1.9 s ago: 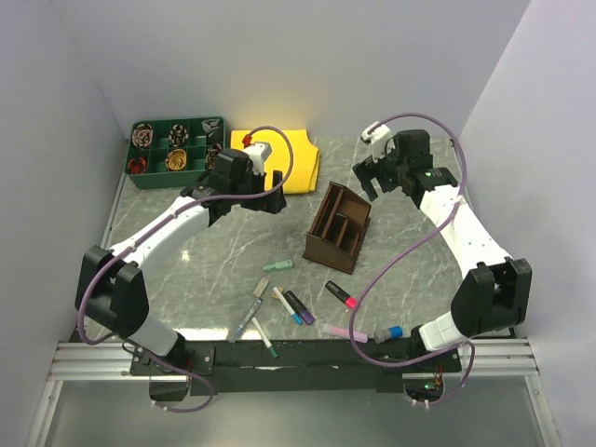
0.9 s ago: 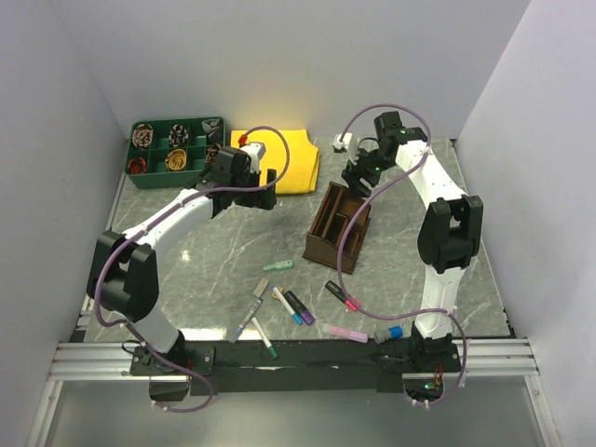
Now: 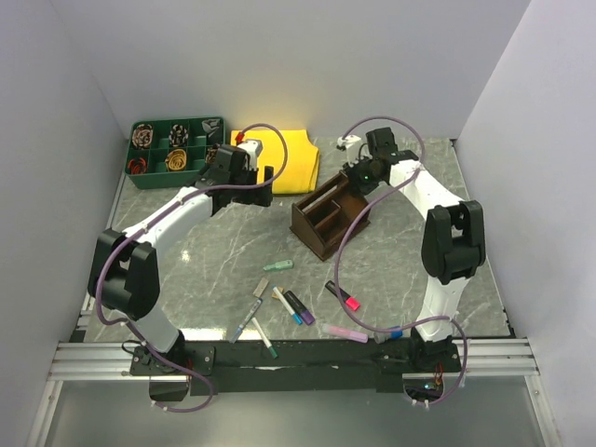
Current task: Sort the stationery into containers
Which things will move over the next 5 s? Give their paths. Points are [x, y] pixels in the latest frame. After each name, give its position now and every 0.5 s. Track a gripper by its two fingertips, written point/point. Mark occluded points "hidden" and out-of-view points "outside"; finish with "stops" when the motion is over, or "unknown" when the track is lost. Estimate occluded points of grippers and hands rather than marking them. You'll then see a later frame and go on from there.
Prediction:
brown wooden desk organizer: [330, 215] [342, 205] [355, 198] stops
black highlighter with hot pink cap: [342, 295] [342, 295] [342, 295] [342, 295] [342, 295] [342, 295] [342, 295] hidden [336, 288] [327, 241] [326, 130]
robot's left gripper: [243, 193]/[271, 197] [239, 184]/[268, 189] [239, 185]/[268, 189] [251, 189]/[275, 205] [322, 231]/[320, 260] [348, 279]/[342, 298] [351, 288]/[345, 305] [356, 292]/[350, 308] [356, 294]/[353, 301] [339, 234]/[339, 241] [338, 123]/[340, 129]
robot's right gripper: [353, 192]/[354, 192] [380, 187]/[382, 187] [388, 192]/[390, 192] [378, 192]/[401, 190] [420, 188]/[453, 185] [424, 193]/[457, 190] [427, 191]/[461, 187] [429, 193]/[463, 189] [427, 197]/[461, 193] [429, 188]/[463, 185] [428, 174]/[459, 174]

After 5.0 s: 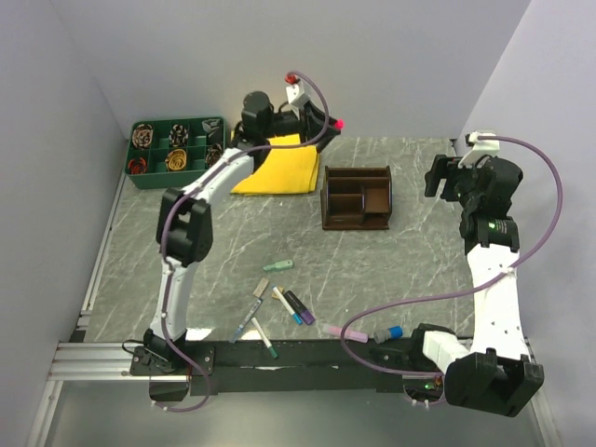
black highlighter with hot pink cap: [326, 122] [335, 144] [352, 165] [351, 175] [353, 181] [355, 188] stops
pale pink highlighter: [344, 332] [344, 332] [344, 332] [344, 332] [344, 332] [344, 332] [344, 332] [344, 332] [344, 332] [344, 330] [336, 315]
robot's left gripper: [339, 125]/[341, 132] [347, 147]/[348, 153] [361, 166]/[361, 172] [358, 173]/[359, 179] [359, 176]/[360, 186] [341, 180]/[340, 200] [334, 287]/[331, 305] [343, 299]/[340, 320] [349, 320]/[347, 341] [358, 323]/[358, 340] [361, 329]/[361, 335]
robot's right gripper: [428, 174]/[459, 174] [431, 177]/[461, 176] [428, 181]/[459, 178] [425, 185]/[454, 181] [423, 186]/[452, 182] [418, 194]/[448, 188] [425, 171]/[457, 169] [437, 160]/[470, 164] [439, 151]/[471, 157] [442, 150]/[475, 155] [438, 155]/[471, 160]

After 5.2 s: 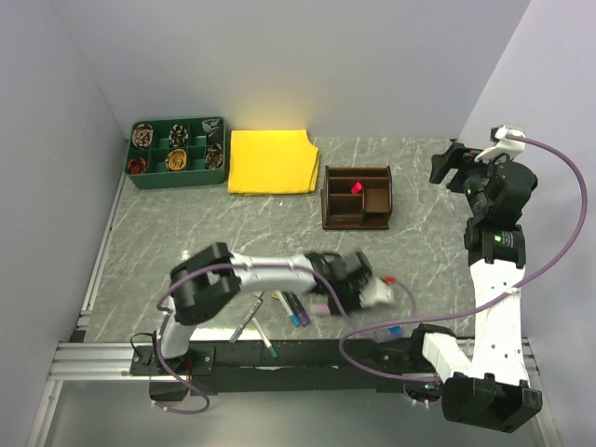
pale pink highlighter: [332, 308] [325, 223] [348, 184] [344, 186] [339, 187] [334, 189] stops
robot's left gripper: [347, 308]/[348, 314] [341, 212]/[341, 219] [362, 172]/[362, 178] [368, 172]/[368, 178] [359, 175]/[360, 188] [329, 178]/[327, 202] [293, 282]/[284, 297] [303, 303]/[295, 316] [311, 300]/[305, 312] [306, 303]/[299, 316] [302, 285]/[299, 302]
robot's right gripper: [436, 155]/[468, 160] [430, 161]/[461, 164] [434, 161]/[466, 164] [430, 168]/[462, 169] [427, 169]/[457, 170] [423, 172]/[456, 170] [412, 193]/[442, 187] [415, 198]/[447, 190] [415, 204]/[448, 196] [414, 209]/[446, 201] [401, 218]/[428, 205]

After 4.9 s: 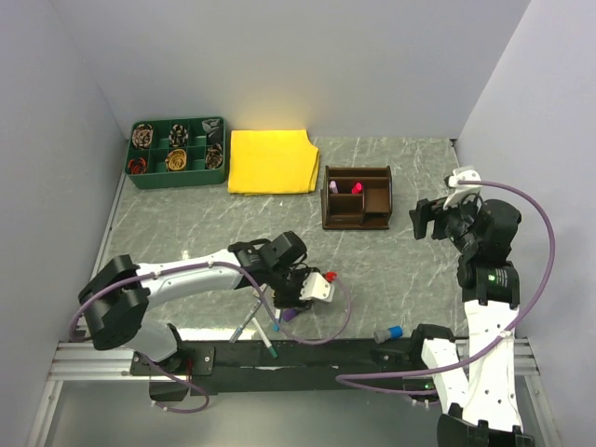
black highlighter with purple cap: [299, 306] [299, 307] [299, 307] [299, 307] hidden hidden hidden hidden hidden [294, 249] [323, 178]
robot's left gripper: [305, 292]/[301, 309] [236, 211]/[252, 225] [190, 185]/[217, 187] [182, 186]/[210, 188] [180, 187]/[208, 188] [180, 189]/[207, 190] [179, 189]/[206, 189] [176, 193]/[204, 193] [177, 196]/[204, 196] [187, 190]/[212, 192] [226, 179]/[247, 186]
robot's right gripper: [411, 210]/[442, 201] [344, 266]/[352, 237] [299, 304]/[292, 279] [289, 314]/[280, 293] [291, 317]/[283, 301] [294, 317]/[286, 298] [291, 321]/[285, 309] [292, 325]/[285, 311] [290, 321]/[286, 314] [269, 258]/[269, 250] [309, 181]/[314, 174]

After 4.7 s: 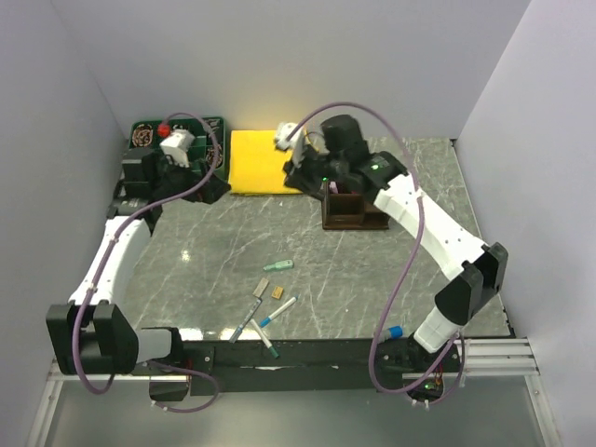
black highlighter with purple cap: [304, 182] [341, 174] [339, 167] [338, 170] [340, 173] hidden hidden [346, 189] hidden [346, 189] [346, 189]
robot's left gripper: [207, 180]/[230, 186] [240, 172]/[260, 182] [247, 169]/[267, 179] [246, 171]/[267, 181] [247, 171]/[268, 181] [248, 170]/[268, 180] [249, 171]/[269, 180] [262, 196]/[279, 211] [246, 235]/[262, 253] [174, 198]/[199, 198] [167, 202]/[193, 199]
robot's right gripper: [284, 185]/[287, 177] [328, 168]/[334, 162] [329, 159]/[335, 154] [328, 160]/[334, 155] [330, 165]/[336, 160] [333, 165]/[340, 161] [332, 174]/[346, 166] [344, 160]/[363, 150] [345, 212]/[358, 196] [287, 290]/[281, 275] [268, 305]/[261, 293]

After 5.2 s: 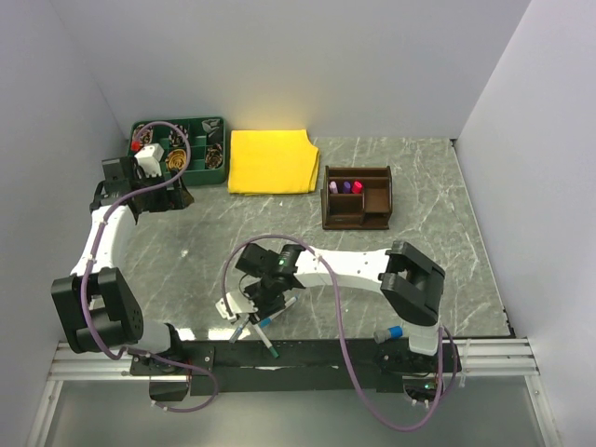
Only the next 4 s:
white marker with blue cap: [278, 312] [279, 312] [279, 311] [279, 311] [280, 309] [284, 303] [318, 190] [345, 193] [348, 183]
robot's left gripper: [166, 201]/[192, 199] [164, 200]/[191, 198] [162, 199]/[190, 197] [162, 199]/[189, 197] [160, 198]/[188, 196] [161, 198]/[189, 197] [196, 192]/[221, 199] [234, 171]/[256, 179] [235, 170]/[257, 178]
robot's right gripper: [266, 314]/[259, 304] [272, 318]/[265, 308] [271, 317]/[265, 307] [268, 324]/[263, 315] [265, 321]/[262, 315] [269, 309]/[269, 309] [306, 175]/[306, 175] [338, 185]/[338, 185] [342, 169]/[342, 169]

